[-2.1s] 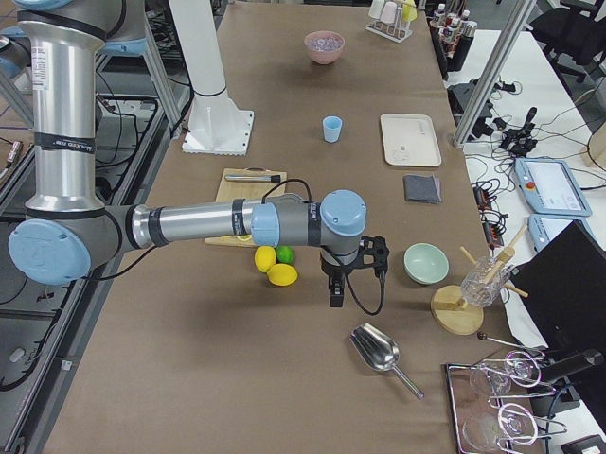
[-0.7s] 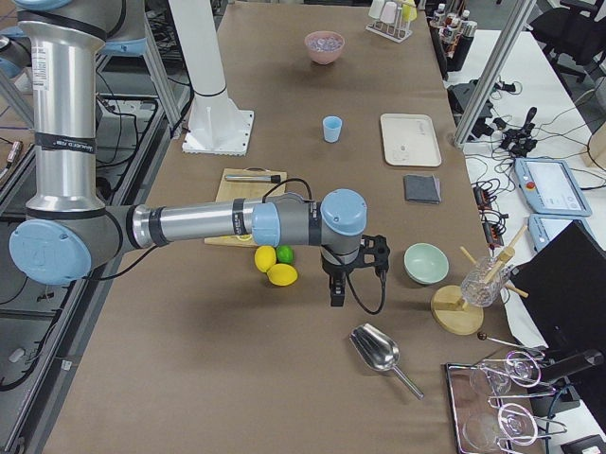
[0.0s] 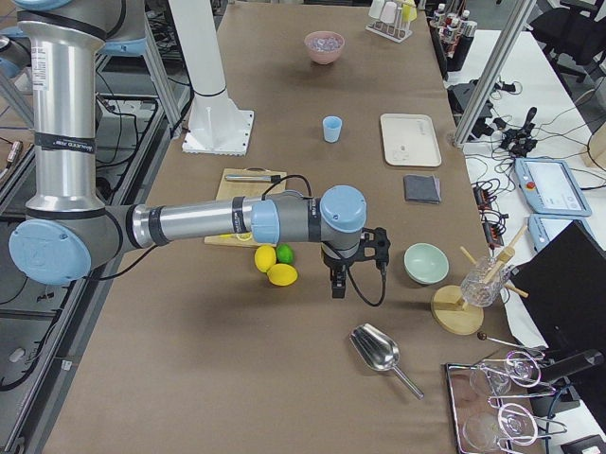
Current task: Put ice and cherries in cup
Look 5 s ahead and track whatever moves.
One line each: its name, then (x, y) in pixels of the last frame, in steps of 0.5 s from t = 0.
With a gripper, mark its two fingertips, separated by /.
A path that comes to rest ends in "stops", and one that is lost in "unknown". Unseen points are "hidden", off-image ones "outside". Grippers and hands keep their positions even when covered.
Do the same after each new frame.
robot's left gripper: outside outside outside outside outside/(351, 0) (344, 5)/(342, 9) (338, 20)/(338, 26) (331, 28)/(331, 37) (327, 33)/(326, 40) (324, 37)/(323, 45) (322, 41)/(321, 47)
robot's right gripper: (336, 259)/(337, 292) (340, 263)/(342, 296) (343, 268)/(345, 301) (346, 265)/(346, 297) (348, 262)/(348, 295) (349, 261)/(349, 294) (349, 262)/(349, 295) (349, 261)/(349, 293) stops

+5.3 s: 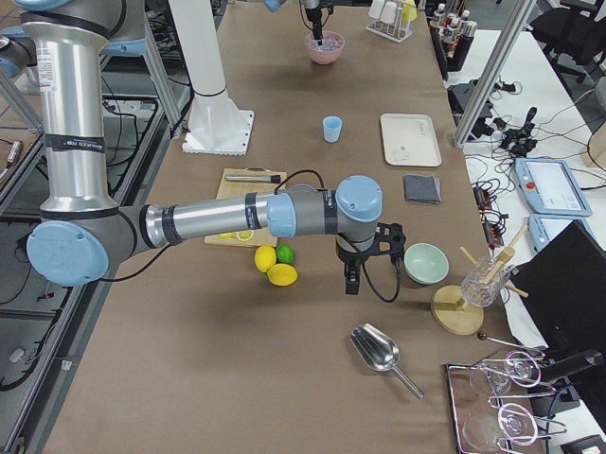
clear ice cube: (320, 44) (322, 41) (324, 38) (334, 46) (347, 59) (351, 79) (344, 108) (336, 118) (335, 118) (334, 118) hidden
robot's left gripper: (321, 42)/(320, 48) (321, 44)/(320, 48) (322, 41)/(322, 44) (334, 30)/(333, 32) (352, 45)/(352, 46) (348, 82)/(348, 84) (344, 111)/(343, 113) (337, 120)/(336, 123) (336, 119)/(335, 121) (336, 118)/(335, 120) (336, 111)/(333, 117)
robot's right gripper: (351, 257)/(351, 289) (351, 257)/(351, 289) (351, 257)/(351, 289) (352, 255)/(352, 288) (352, 255)/(353, 287) (352, 254)/(353, 287) (351, 253)/(351, 285) (351, 251)/(351, 283) (352, 249)/(353, 282) (355, 246)/(357, 279) (359, 243)/(361, 275)

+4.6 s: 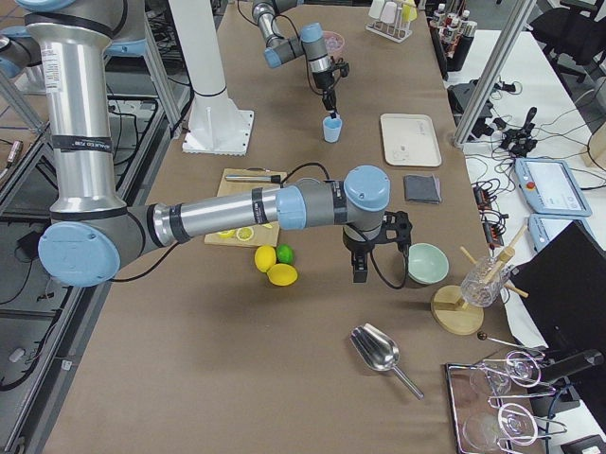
robot's left gripper: (336, 118)/(335, 120) (335, 108)/(332, 114) (340, 83)/(336, 91) (349, 61)/(343, 71) (353, 41)/(348, 51) (352, 16)/(345, 27) (349, 17)/(344, 28) (341, 28)/(336, 37) (337, 35)/(332, 42) (334, 38)/(330, 45) (333, 39)/(328, 46)
robot's right gripper: (356, 246)/(358, 278) (359, 242)/(361, 274) (360, 242)/(361, 273) (361, 238)/(363, 270) (363, 236)/(365, 267) (363, 236)/(365, 267) (363, 234)/(366, 265) stops

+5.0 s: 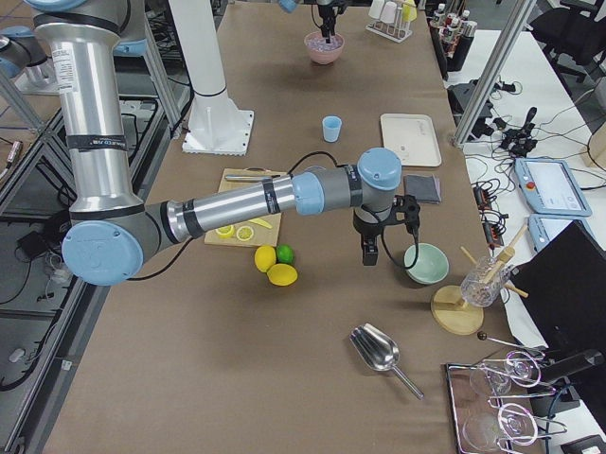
clear ice cube: (327, 43) (327, 43) (327, 43) (327, 43) (327, 43) (327, 43) (328, 41) (329, 40) (335, 39) (345, 41) (351, 48)
robot's left gripper: (333, 39)/(328, 46) (331, 40)/(328, 46) (331, 40)/(327, 46) (330, 41)/(326, 46) (329, 41)/(326, 46) (329, 42)/(326, 46) (329, 43)/(327, 46) (330, 42)/(328, 44) (330, 36)/(328, 39) (341, 37)/(339, 40) (353, 51)/(351, 53)

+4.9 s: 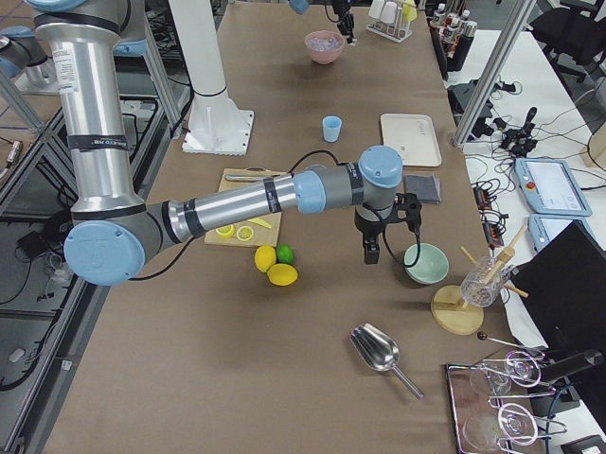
clear ice cube: (352, 42) (347, 66) (342, 90) (337, 112) hidden hidden hidden hidden hidden hidden hidden
robot's left gripper: (352, 45)/(350, 47) (351, 74)/(349, 76) (339, 103)/(338, 106) (335, 114)/(334, 117) (332, 117)/(330, 120) (333, 106)/(328, 115) (339, 74)/(335, 84) (343, 36)/(340, 47) (341, 17)/(337, 29) (336, 21)/(332, 31) (333, 23)/(329, 32)
robot's right gripper: (365, 231)/(369, 261) (365, 233)/(368, 263) (365, 235)/(368, 265) (365, 234)/(368, 264) (368, 233)/(371, 263) (369, 232)/(373, 262) (373, 231)/(377, 260) (375, 230)/(380, 259) (376, 227)/(381, 255) (376, 224)/(382, 252) (378, 222)/(384, 250)

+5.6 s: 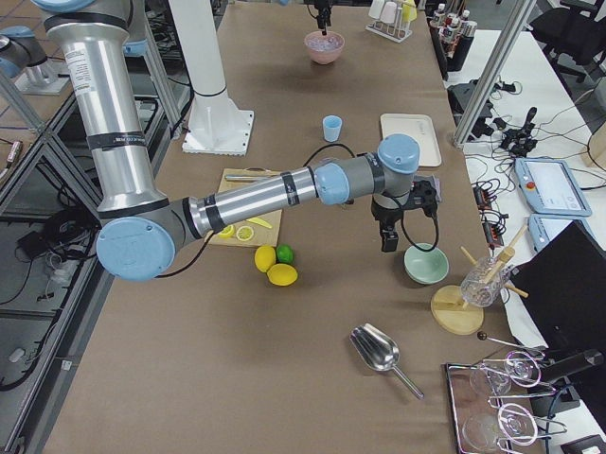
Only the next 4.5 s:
robot's left gripper: (329, 29)/(325, 38) (326, 34)/(322, 41) (323, 35)/(319, 42) (321, 37)/(318, 43) (320, 39)/(316, 45) (319, 40)/(316, 45) stops

